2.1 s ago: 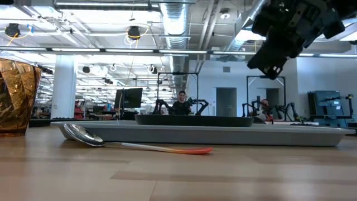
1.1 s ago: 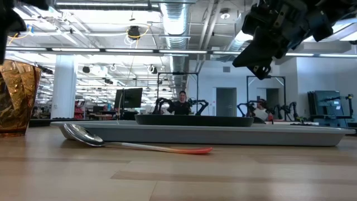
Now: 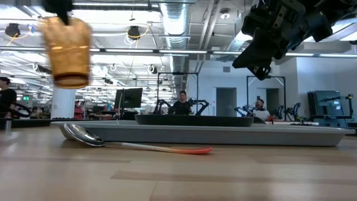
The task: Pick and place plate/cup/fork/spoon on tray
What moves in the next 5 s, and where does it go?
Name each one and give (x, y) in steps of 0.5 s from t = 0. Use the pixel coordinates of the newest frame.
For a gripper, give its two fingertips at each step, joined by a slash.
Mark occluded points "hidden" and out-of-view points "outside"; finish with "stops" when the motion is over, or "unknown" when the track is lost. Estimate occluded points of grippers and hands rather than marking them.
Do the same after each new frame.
amber faceted cup: (68, 52) (132, 78) (134, 104) stops
robot's left gripper: (67, 26)/(67, 26) (131, 59)/(131, 59) (136, 89)/(136, 89) (135, 92)/(135, 92) (133, 93)/(134, 92) (135, 91)/(135, 90) (141, 69)/(142, 67) (132, 33)/(132, 33) (121, 45)/(121, 45) (119, 41)/(119, 41) (118, 44)/(118, 44)
robot's right gripper: (234, 63)/(234, 63) (234, 63)/(234, 64) (233, 65)/(233, 65) (233, 65)/(233, 65) (233, 65)/(233, 66) (233, 65)/(233, 66) (231, 66)/(231, 67) (226, 84)/(226, 84) (222, 112)/(222, 112) (225, 122)/(225, 122) (226, 122)/(226, 122)

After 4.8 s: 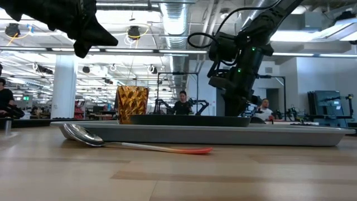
metal fork: hidden hidden hidden hidden hidden hidden hidden hidden (310, 91) (269, 116) hidden
robot's right gripper: (225, 122)/(225, 122) (240, 108)/(240, 108) (270, 87)/(270, 87) outside outside outside outside outside (291, 85)/(292, 86) (259, 113)/(260, 113) (257, 124)/(257, 124)

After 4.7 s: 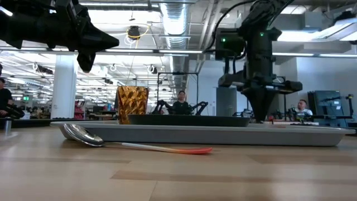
robot's right gripper: (259, 120)/(259, 120) (256, 127)/(257, 127) (250, 126)/(251, 126) (251, 126)/(252, 127) (251, 126)/(252, 127) (251, 133)/(253, 133) (250, 133)/(254, 134) (246, 133)/(258, 134) (247, 132)/(262, 133) (248, 130)/(262, 130) (253, 127)/(262, 128)

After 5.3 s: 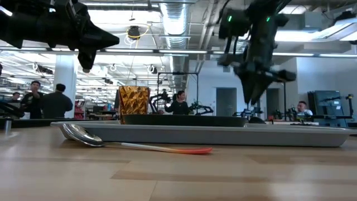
metal spoon with orange-tipped handle: (137, 144) (137, 144) (137, 144) (137, 144) (137, 144) (137, 144) (140, 143) (148, 141) (203, 85) (228, 73) (231, 73)
robot's left gripper: (119, 41)/(119, 41) (113, 37)/(113, 37) (91, 35)/(91, 35) (49, 47)/(48, 46) (52, 112)/(61, 98) (64, 131)/(76, 119) (71, 137)/(79, 129) (83, 124)/(83, 124) (122, 77)/(122, 77) (156, 67)/(156, 67) (165, 71)/(165, 71)
robot's right gripper: (247, 103)/(254, 105) (229, 58)/(229, 58) (240, 30)/(240, 30) (248, 20)/(248, 21) (243, 13)/(243, 15) (242, 12)/(242, 13) (241, 12)/(241, 13) (244, 10)/(244, 11) outside (289, 6)/(286, 17) (259, 33)/(256, 48)

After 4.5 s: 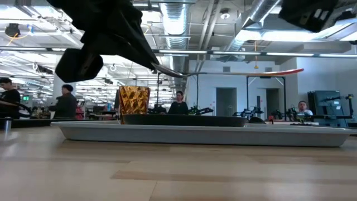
metal spoon with orange-tipped handle: (228, 73) (231, 73) (234, 71) (240, 63) (242, 60) (240, 62) (243, 54) (269, 78) (273, 109) (276, 116) (279, 122)
robot's left gripper: (156, 67)/(156, 67) (165, 71)/(165, 71) (168, 68)/(168, 68) (169, 66)/(169, 66) (174, 59)/(174, 59) (170, 61)/(174, 55) (133, 43)/(135, 39) (127, 32)/(127, 32) (126, 33)/(126, 33) (120, 38)/(120, 38) (120, 39)/(120, 39)
robot's right gripper: (289, 6)/(286, 17) (259, 33)/(256, 48) (235, 62)/(235, 73) (235, 66)/(234, 73) (234, 69)/(233, 72) (234, 70)/(234, 72) (238, 64)/(239, 65) (261, 85)/(262, 85) (269, 113)/(270, 113) (268, 122)/(269, 122) (273, 127)/(274, 127)

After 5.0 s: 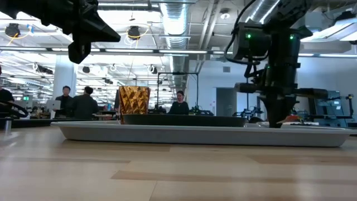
robot's right gripper: (273, 127)/(274, 127) (273, 128)/(275, 128) (275, 132)/(276, 133) (273, 134)/(278, 134) (273, 134)/(279, 135) (274, 135)/(282, 136) (275, 133)/(285, 134) (276, 126)/(286, 126) (276, 81)/(277, 82) outside outside

